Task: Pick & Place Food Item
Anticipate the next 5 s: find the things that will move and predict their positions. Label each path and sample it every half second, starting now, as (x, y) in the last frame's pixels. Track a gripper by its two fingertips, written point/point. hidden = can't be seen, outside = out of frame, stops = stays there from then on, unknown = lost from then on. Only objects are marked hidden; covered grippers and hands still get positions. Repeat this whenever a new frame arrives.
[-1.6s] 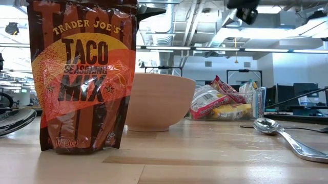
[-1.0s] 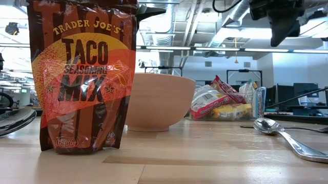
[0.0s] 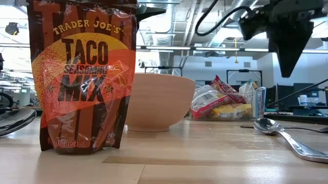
thin-handled metal spoon: (292, 129) (292, 129) (292, 129) (292, 129) (292, 129) (292, 129) (292, 129) (292, 129) (292, 128) (292, 128) (284, 99)
robot's right gripper: (284, 77)/(284, 77) (274, 89)/(274, 89) (277, 105)/(277, 105) (289, 106)/(289, 106) (290, 109)/(290, 109) (300, 120)/(298, 121) (304, 131)/(302, 131) (304, 131)/(303, 131) (303, 131)/(303, 131) (303, 131)/(302, 131) (278, 100)/(278, 100)

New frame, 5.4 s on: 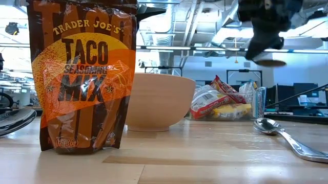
thin-handled metal spoon: (264, 60) (238, 47) (223, 52) (203, 45) (190, 40) (187, 35) (188, 34) (188, 34) (188, 34) (188, 32) (188, 31)
robot's left gripper: (167, 5)/outside (166, 8)/outside (164, 16)/(167, 4) (163, 19)/(166, 7) (163, 20)/(166, 9) (161, 24)/(165, 14) (161, 24)/(165, 13) (162, 20)/(164, 15) (163, 19)/(164, 17) stops
robot's right gripper: (247, 60)/(247, 60) (235, 48)/(235, 48) (222, 54)/(222, 54) (203, 44)/(203, 44) (187, 40)/(187, 40) (189, 38)/(189, 38) stops

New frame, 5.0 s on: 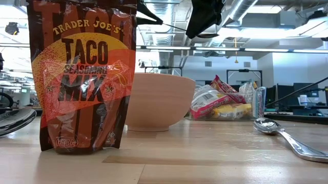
thin-handled metal spoon: (188, 31) (187, 35) (186, 39) (183, 40) (183, 40) hidden hidden hidden hidden hidden hidden
robot's left gripper: (163, 18)/(163, 18) (162, 21)/(162, 21) (161, 24)/(161, 24) (158, 22)/(158, 22) (158, 22)/(158, 22) (151, 20)/(151, 20) (123, 23)/(123, 23) (105, 33)/(105, 33) (97, 39)/(97, 39) (89, 50)/(89, 50) (83, 50)/(84, 50)
robot's right gripper: (188, 36)/(190, 38) (191, 28)/(194, 32) (202, 6)/(204, 10) (204, 8)/(204, 9) outside outside outside outside outside outside (192, 1)/(192, 1)

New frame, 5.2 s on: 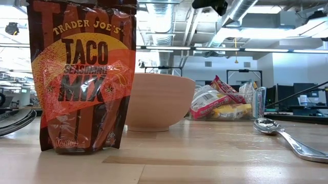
robot's left gripper: (82, 50)/(82, 50) (82, 47)/(82, 47) (82, 52)/(82, 52) (76, 58)/(76, 58) stops

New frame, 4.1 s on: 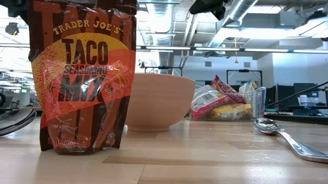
robot's left gripper: (74, 60)/(75, 60) (74, 61)/(75, 60) (76, 61)/(76, 61) (72, 57)/(72, 57) (64, 62)/(65, 62) (68, 68)/(68, 68) (69, 69)/(69, 69) (74, 73)/(74, 73) (74, 74)/(75, 73) (72, 76)/(74, 76) (71, 84)/(73, 84)

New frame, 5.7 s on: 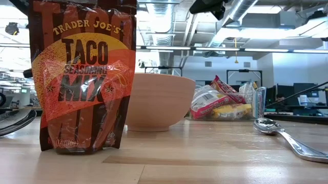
robot's left gripper: (69, 89)/(72, 88) (64, 91)/(68, 90) (61, 92)/(66, 91) (54, 93)/(59, 92) (60, 83)/(64, 82) (92, 59)/(95, 56) (116, 11)/(116, 6) (115, 8)/(115, 3) stops
robot's right gripper: (191, 12)/(191, 12) (191, 12)/(191, 12) (193, 14)/(193, 14) (193, 14)/(193, 14) (193, 14)/(193, 14) (193, 15)/(193, 15) (192, 22)/(192, 22) (192, 25)/(192, 25) (206, 36)/(206, 36) (242, 46)/(242, 46) (279, 75)/(279, 75)

